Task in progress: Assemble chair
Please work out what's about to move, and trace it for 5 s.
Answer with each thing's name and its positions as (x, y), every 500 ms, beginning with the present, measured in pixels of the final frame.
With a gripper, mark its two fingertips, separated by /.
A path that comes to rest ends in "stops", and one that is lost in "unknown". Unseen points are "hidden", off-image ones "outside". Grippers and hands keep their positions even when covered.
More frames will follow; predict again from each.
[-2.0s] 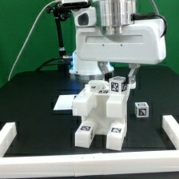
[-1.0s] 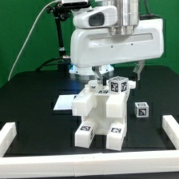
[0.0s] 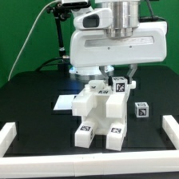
white cube nut with tags: (119, 85) (119, 85) (119, 85) (119, 85) (119, 86) (118, 86) (117, 86) (115, 86) (113, 86) stops
gripper: (112, 85)/(124, 84) (114, 84)/(127, 85) (114, 84)/(126, 85) (104, 85)/(135, 83) (105, 87)/(131, 83) (107, 89)/(122, 84) (109, 87)/(120, 86) (108, 87)/(121, 86) (108, 86)/(121, 87) (110, 86)/(122, 87) (110, 85)/(119, 87)

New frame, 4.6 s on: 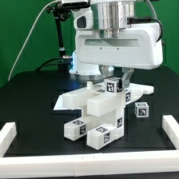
gripper: (111, 86)/(122, 87) (110, 85)/(120, 87) (105, 84)/(126, 88) (114, 64)/(136, 65) (115, 67)/(136, 68) (138, 56)/(158, 57) (141, 57)/(157, 62) (144, 66)/(161, 74) (147, 74)/(165, 82) (144, 87)/(163, 96) (140, 92)/(160, 102)

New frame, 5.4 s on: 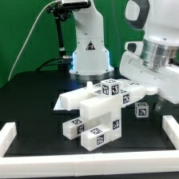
white chair assembly: (102, 109) (102, 109) (102, 109) (102, 109) (98, 110) (96, 111) (96, 111) (96, 111) (96, 111) (95, 111) (91, 113)
white cube nut with tags: (110, 88) (110, 88) (110, 88) (110, 88) (105, 89) (103, 89) (103, 89) (103, 89) (103, 89) (102, 89) (99, 91)
white cube nut with tags: (142, 110) (141, 110) (140, 110) (139, 110) (139, 110) (139, 110) (139, 110) (138, 111) (137, 112) stops
gripper: (137, 98)/(156, 109) (139, 99)/(155, 108) (146, 103)/(148, 105) (147, 104)/(147, 104) (138, 98)/(151, 105) (132, 99)/(152, 109) (133, 100)/(153, 110) (137, 103)/(150, 109) (143, 106)/(143, 106) (139, 103)/(146, 106) (128, 100)/(150, 109)

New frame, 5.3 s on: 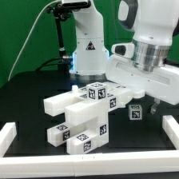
white cube nut with tags: (136, 112) (136, 113) (136, 114) (136, 114) (141, 104) (148, 78) (138, 61) (133, 57) (101, 51) (96, 62) (89, 67)
gripper: (127, 103)/(150, 112) (130, 105)/(149, 113) (135, 107)/(144, 111) (134, 107)/(144, 111) (140, 105)/(150, 109) (146, 74)/(157, 76) (132, 52)/(144, 53) (127, 51)/(139, 52) (93, 47)/(106, 47) (88, 56)/(101, 57) (70, 58)/(84, 59)

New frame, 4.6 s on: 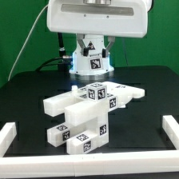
white cube nut with tags: (96, 62) (88, 68) (79, 75) (75, 79) (74, 82) stops
gripper: (88, 56)/(101, 57) (67, 61)/(80, 62) (65, 70)/(78, 71) (67, 73)/(79, 74) (66, 76)/(79, 78) (66, 77)/(79, 78) (59, 76)/(87, 79) (59, 73)/(88, 75) (55, 67)/(85, 65) (48, 76)/(78, 76) (54, 76)/(84, 77)

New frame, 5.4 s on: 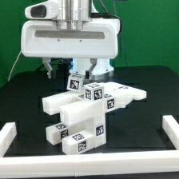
white chair assembly: (87, 114) (86, 114) (86, 114) (86, 114) (90, 117) (87, 119) stops
white cube nut with tags: (94, 92) (93, 92) (93, 92) (93, 92) (96, 95) (91, 97) (88, 98) stops
white cube nut with tags: (75, 83) (73, 83) (71, 83) (72, 83) (76, 86) stops
gripper: (55, 78)/(84, 79) (60, 78)/(78, 79) (63, 78)/(75, 78) (63, 79)/(75, 79) (69, 80)/(79, 81) (68, 80)/(78, 82) (57, 79)/(86, 82) (56, 80)/(87, 80) (67, 80)/(95, 75) (54, 85)/(82, 82) (59, 88)/(78, 86)

